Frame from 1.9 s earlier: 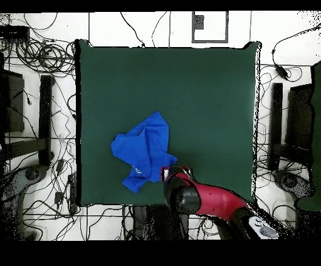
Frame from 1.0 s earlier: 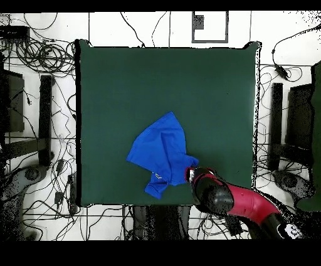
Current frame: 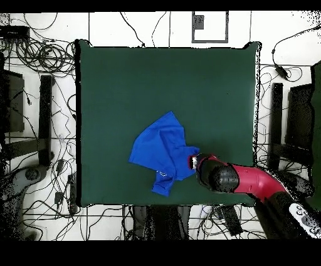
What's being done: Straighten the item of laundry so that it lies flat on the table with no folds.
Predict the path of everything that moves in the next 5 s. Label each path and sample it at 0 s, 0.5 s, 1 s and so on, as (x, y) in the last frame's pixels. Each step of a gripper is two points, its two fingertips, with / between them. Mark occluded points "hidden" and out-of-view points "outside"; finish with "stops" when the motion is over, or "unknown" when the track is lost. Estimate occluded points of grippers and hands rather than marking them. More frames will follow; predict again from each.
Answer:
blue shirt: (164, 151) (166, 149) (167, 147) (168, 147) (179, 145) (186, 145) stops
gripper: (195, 155)/(195, 155) (198, 144)/(198, 144) (196, 135)/(196, 135) (197, 137)/(197, 137) (211, 145)/(211, 145) (221, 154)/(221, 154) (218, 160)/(218, 160) (220, 162)/(220, 162) (217, 161)/(217, 161) (215, 158)/(215, 158) (216, 155)/(216, 155)

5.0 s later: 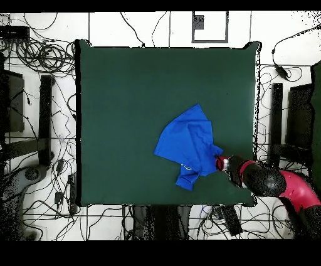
blue shirt: (188, 146) (188, 146) (189, 146) (195, 147) (199, 148) stops
gripper: (216, 155)/(216, 155) (216, 154)/(216, 154) (220, 154)/(220, 154) (229, 156)/(229, 156) (229, 161)/(231, 161) (225, 162)/(234, 160) (225, 160)/(235, 159) (222, 158)/(232, 156) (202, 153)/(212, 150) (181, 153)/(190, 149) (168, 163)/(177, 159)

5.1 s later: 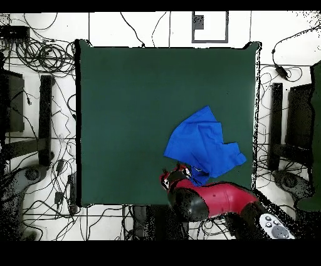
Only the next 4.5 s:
gripper: (166, 167)/(175, 163) (161, 187)/(170, 183) (162, 195)/(172, 191) (163, 196)/(173, 193) (169, 201)/(179, 200) (182, 203)/(192, 205) (185, 201)/(194, 203) (179, 196)/(188, 200) (171, 198)/(179, 202) (167, 200)/(175, 204)

